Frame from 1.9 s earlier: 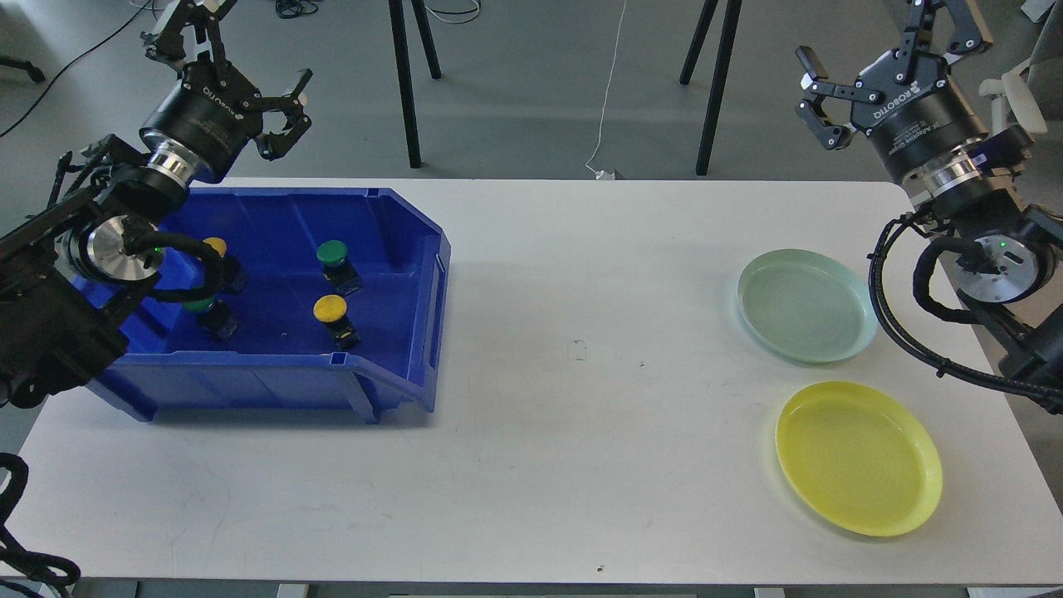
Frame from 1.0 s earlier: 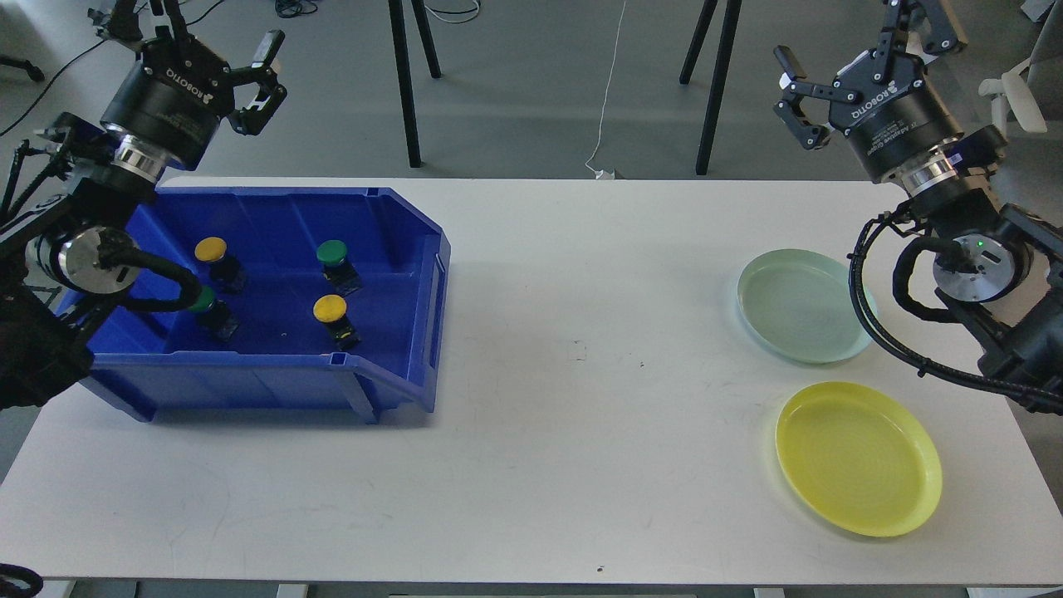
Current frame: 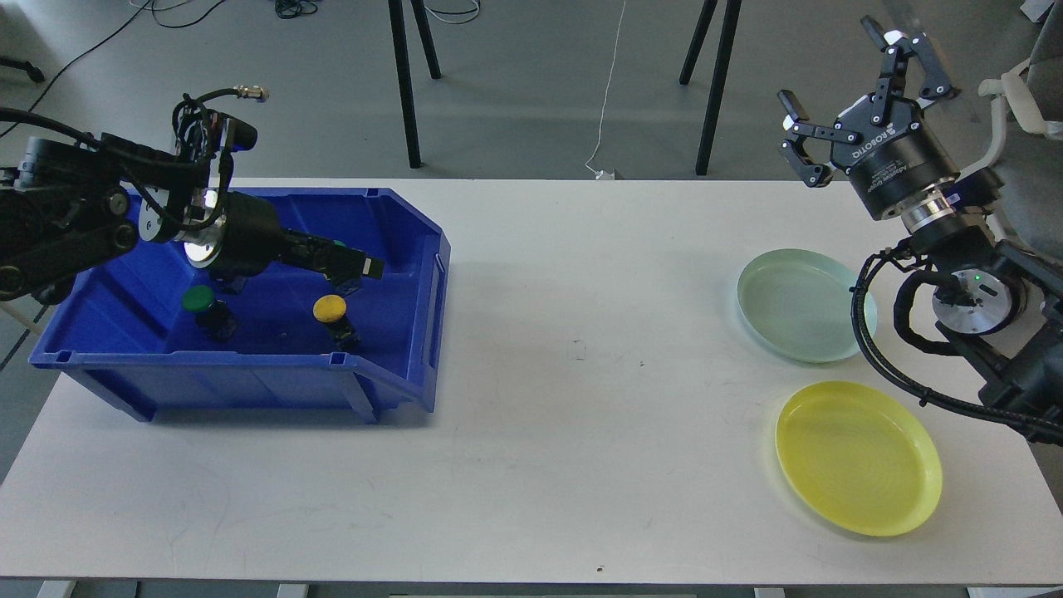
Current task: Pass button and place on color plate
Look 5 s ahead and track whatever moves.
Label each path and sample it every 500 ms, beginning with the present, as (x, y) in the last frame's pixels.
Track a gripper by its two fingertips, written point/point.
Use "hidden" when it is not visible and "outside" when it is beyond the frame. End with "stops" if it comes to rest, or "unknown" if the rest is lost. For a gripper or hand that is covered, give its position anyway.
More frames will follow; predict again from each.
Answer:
yellow push button: (337, 322) (337, 322) (337, 322) (337, 322) (355, 277) (402, 162) (473, 112) (501, 149) stops
robot's left gripper: (369, 270)/(318, 260) (353, 301)/(300, 290) (348, 312)/(296, 302) (334, 311)/(319, 308) (328, 304)/(323, 303) (291, 52)/(289, 54) (457, 114)/(457, 120) (485, 154)/(486, 160) stops
robot's right gripper: (863, 19)/(785, 87) (867, 20)/(788, 88) (867, 24)/(789, 92) (866, 32)/(789, 98) (865, 38)/(788, 103) (887, 20)/(804, 85) outside/(781, 66) (655, 92)/(618, 158) (581, 118)/(551, 184) (539, 102)/(510, 169) (525, 111)/(502, 169)

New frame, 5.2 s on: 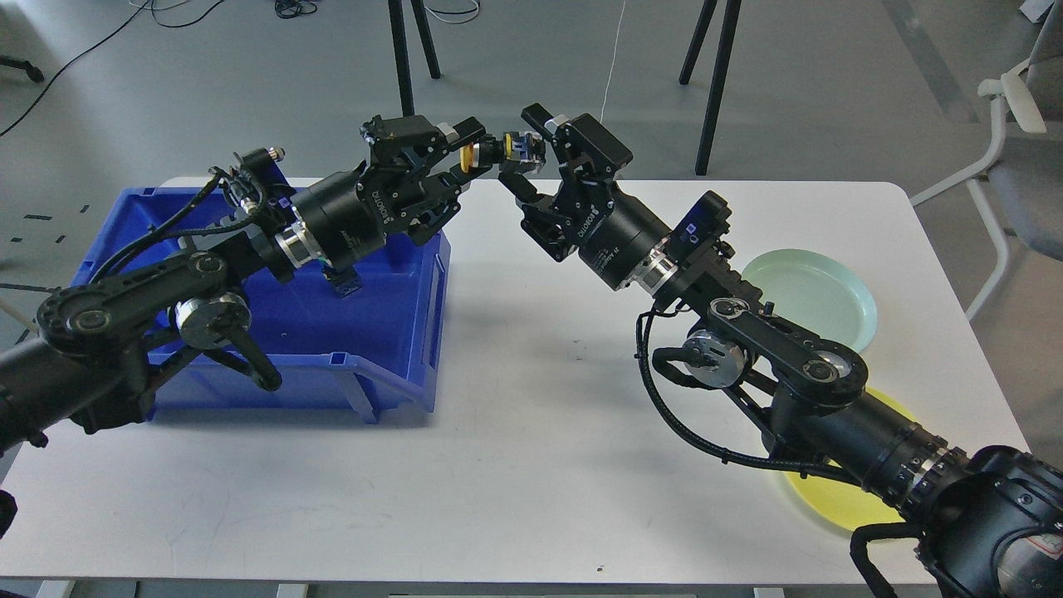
yellow push button: (503, 153) (502, 153) (503, 152) (526, 149) (701, 170) (877, 369) (890, 421) (916, 410) (902, 444) (893, 443) (887, 440)
robot's left gripper: (483, 153)/(485, 159) (483, 152)/(484, 159) (481, 145)/(486, 167) (446, 119)/(468, 190) stops
robot's right gripper: (517, 115)/(500, 161) (497, 139)/(492, 153) (505, 139)/(503, 143) (506, 140)/(505, 144) (721, 138)/(719, 140) (885, 357)/(884, 358) (890, 421)/(889, 422) (939, 404)/(937, 405) (904, 439)/(902, 440) (902, 425)/(877, 442) (905, 425)/(871, 448)

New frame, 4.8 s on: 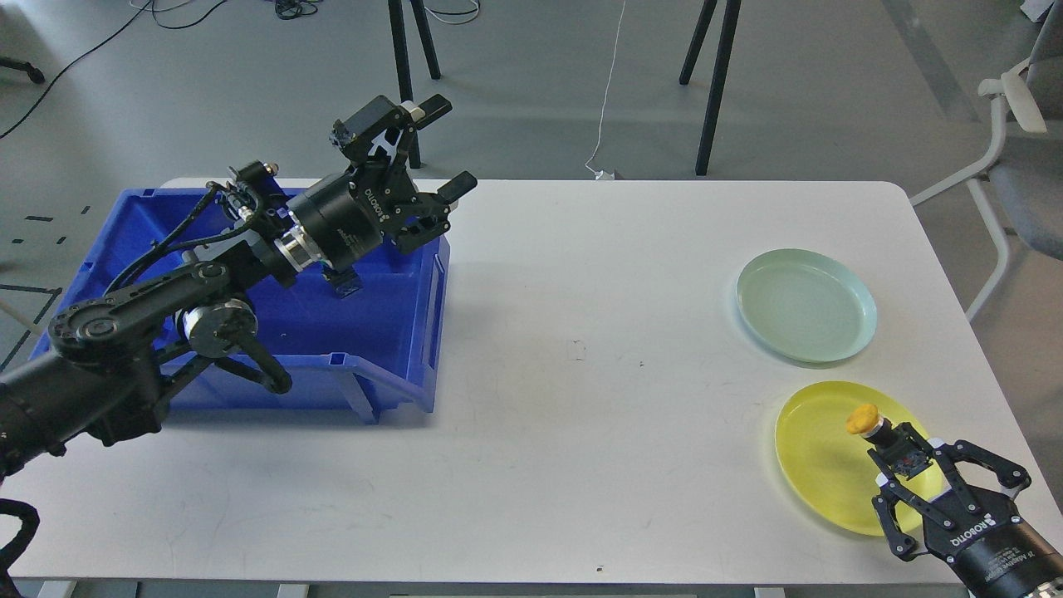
green push button: hidden hidden hidden (209, 312) (209, 312) (209, 312) (209, 312) (209, 312) (210, 312) (222, 315) (220, 266)
robot's left gripper: (449, 118)/(473, 189) (449, 117)/(473, 188) (449, 115)/(474, 187) (295, 79)/(318, 152) (265, 198)/(223, 215) (243, 265)/(184, 258) (231, 290)/(171, 284) (231, 292)/(174, 286) (225, 303)/(169, 298) (223, 312)/(203, 311) (219, 294)/(211, 294)
robot's right gripper: (903, 425)/(872, 446) (910, 429)/(868, 457) (920, 337)/(843, 383) (903, 48)/(810, 117) (857, 63)/(774, 130) (859, 79)/(776, 145) (859, 89)/(777, 153) (860, 95)/(779, 158) (862, 95)/(780, 158) (859, 97)/(778, 160) (861, 103)/(780, 166)

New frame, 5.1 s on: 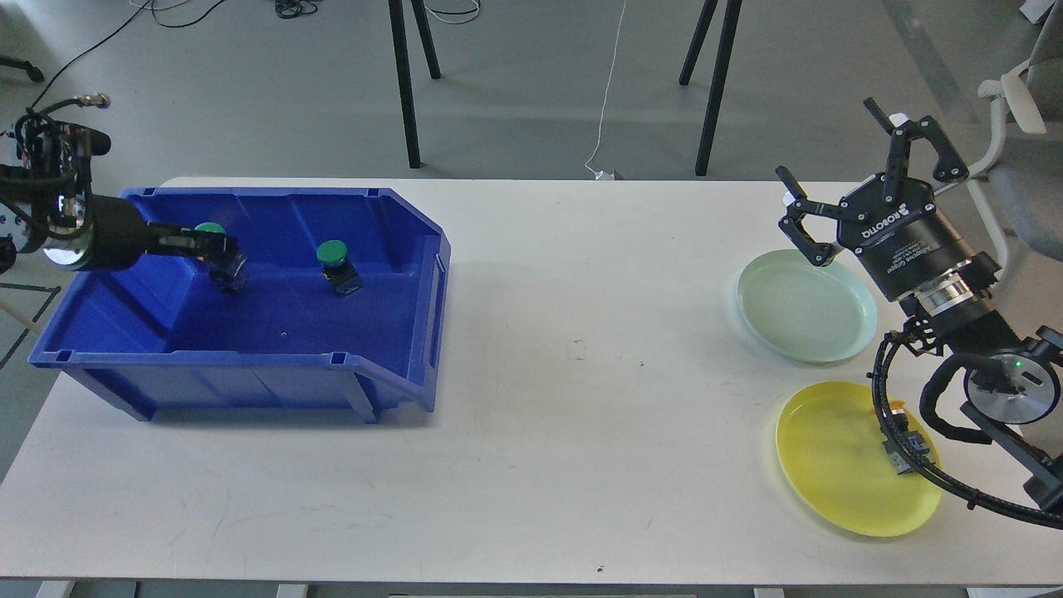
green push button: (219, 252) (332, 87) (477, 164) (468, 166) (467, 168) (482, 175) stops
robot's left gripper: (214, 247)/(206, 247) (307, 78)/(304, 84) (463, 163)/(463, 172) (454, 163)/(456, 172) (453, 164)/(454, 173) (470, 173)/(472, 182) (470, 174)/(472, 183) (471, 173)/(473, 183) (470, 174)/(472, 183) (470, 174)/(472, 184) (468, 164)/(473, 194)
robot's right gripper: (866, 100)/(784, 162) (949, 76)/(858, 141) (793, 132)/(737, 200) (609, 129)/(569, 192) (562, 128)/(534, 192) (536, 148)/(512, 211) (529, 147)/(503, 211) (523, 140)/(498, 205) (500, 143)/(481, 207) (487, 165)/(487, 166) (499, 160)/(499, 160)

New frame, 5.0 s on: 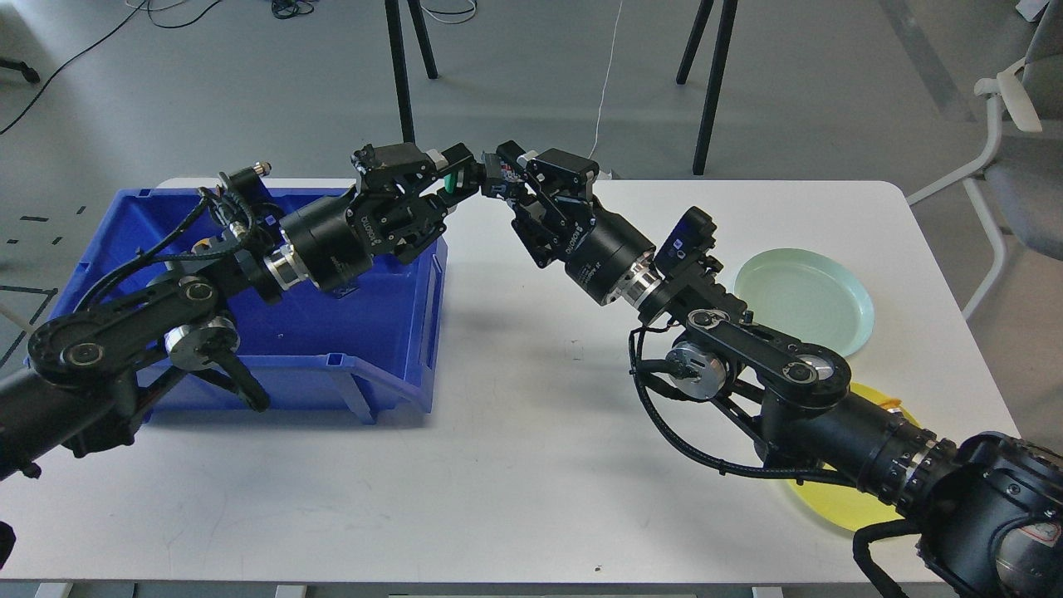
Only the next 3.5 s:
green push button: (485, 176) (490, 176) (677, 158) (829, 248) (820, 274) (811, 292) (786, 318) (782, 322)
robot's left gripper: (467, 163)/(473, 196) (460, 153)/(471, 210) (453, 151)/(466, 208) (452, 153)/(465, 210) (452, 152)/(465, 210) (452, 152)/(465, 210) (451, 151)/(464, 208) (283, 43)/(333, 110)
robot's right gripper: (499, 160)/(499, 160) (502, 163)/(501, 163) (696, 146)/(696, 146) (853, 234)/(853, 234) (839, 255)/(846, 266) (833, 250)/(847, 273) (823, 180)/(831, 224) outside/(714, 11)

